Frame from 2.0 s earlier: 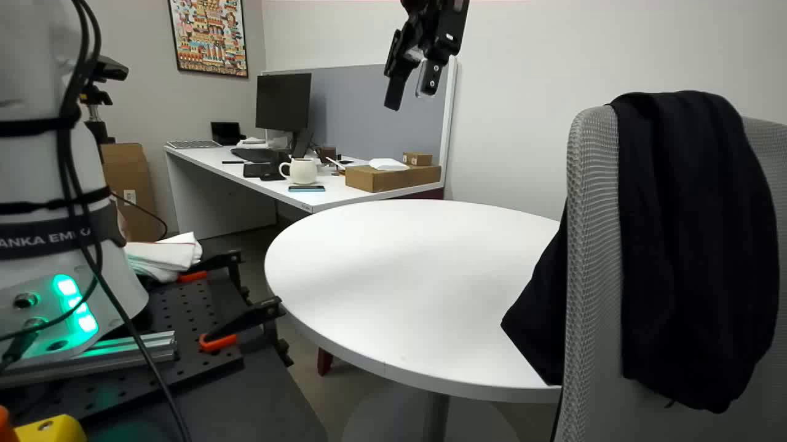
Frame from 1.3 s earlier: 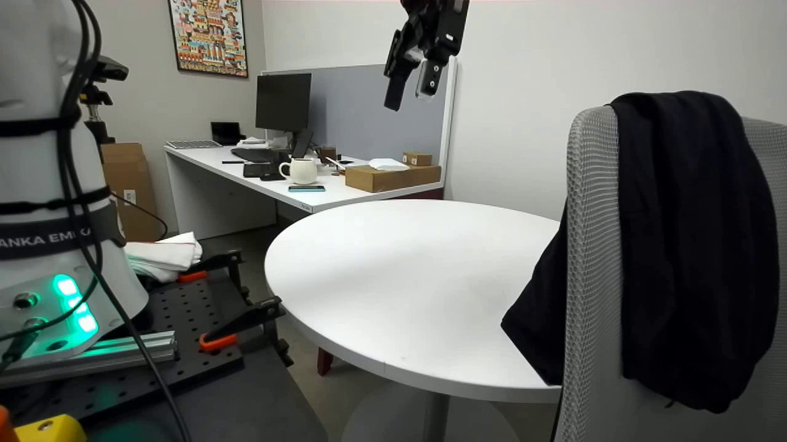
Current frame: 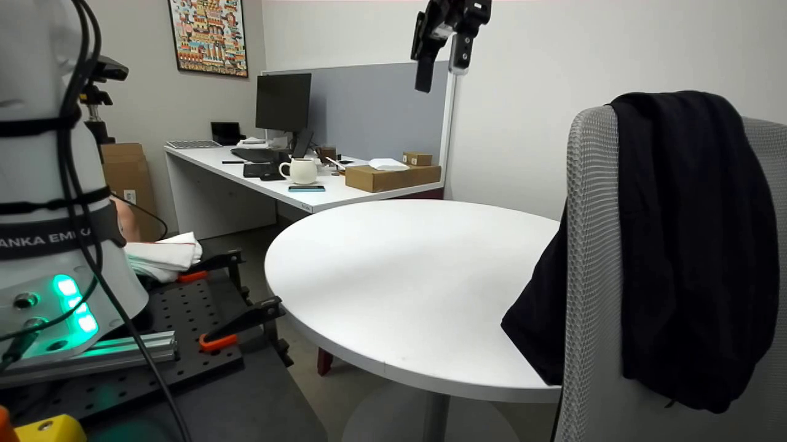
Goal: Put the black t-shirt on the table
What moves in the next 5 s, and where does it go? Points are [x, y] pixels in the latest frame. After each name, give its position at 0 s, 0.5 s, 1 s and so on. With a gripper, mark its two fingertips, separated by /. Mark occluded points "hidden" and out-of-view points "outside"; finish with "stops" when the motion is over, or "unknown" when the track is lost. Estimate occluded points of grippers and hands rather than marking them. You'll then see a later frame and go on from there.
black t-shirt: [658, 252] [658, 252] [658, 252] [658, 252] [658, 252] [663, 245] [664, 210] [659, 154] [630, 92] [601, 52] [578, 52]
gripper: [461, 74]/[427, 93] [544, 25]/[499, 59] [651, 23]/[584, 62] [698, 60]/[630, 80] [697, 105]/[647, 110] [693, 106]/[674, 108] [694, 90]/[684, 92] [684, 10]/[674, 14] outside outside outside

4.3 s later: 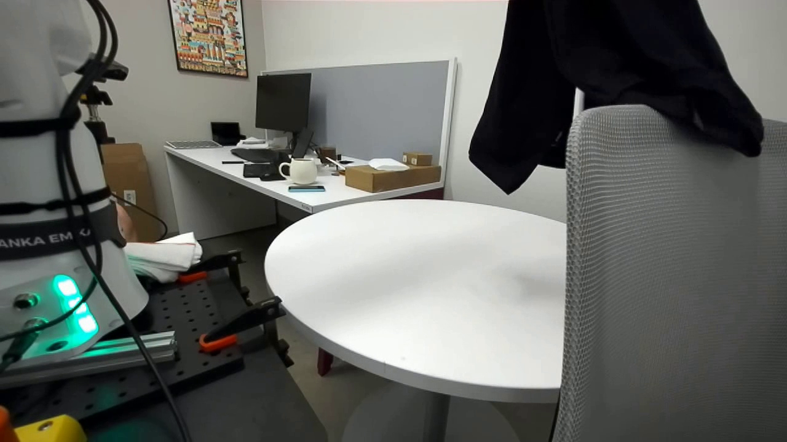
black t-shirt: [609, 52] [585, 52] [562, 52] [545, 69] [573, 137] [586, 170] [537, 196] [502, 212] [474, 220] [455, 222] [441, 224]
gripper: outside outside outside outside [635, 16]/[627, 19] [642, 49]/[633, 53] [561, 91]/[556, 96] [513, 118]/[509, 123] [468, 137]/[465, 141] [441, 149]/[437, 152] [419, 161]/[416, 164]

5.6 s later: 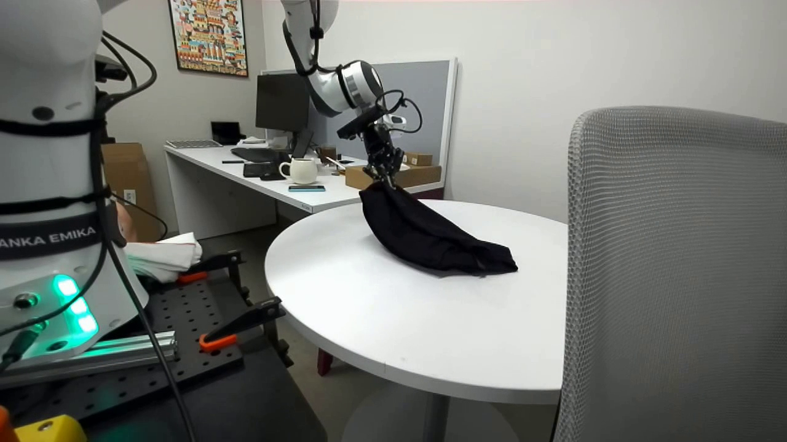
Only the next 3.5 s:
gripper: [395, 188]/[391, 190] [382, 198]/[372, 202] [393, 187]/[366, 187] [434, 169]/[402, 170] [429, 173]/[397, 174] stops

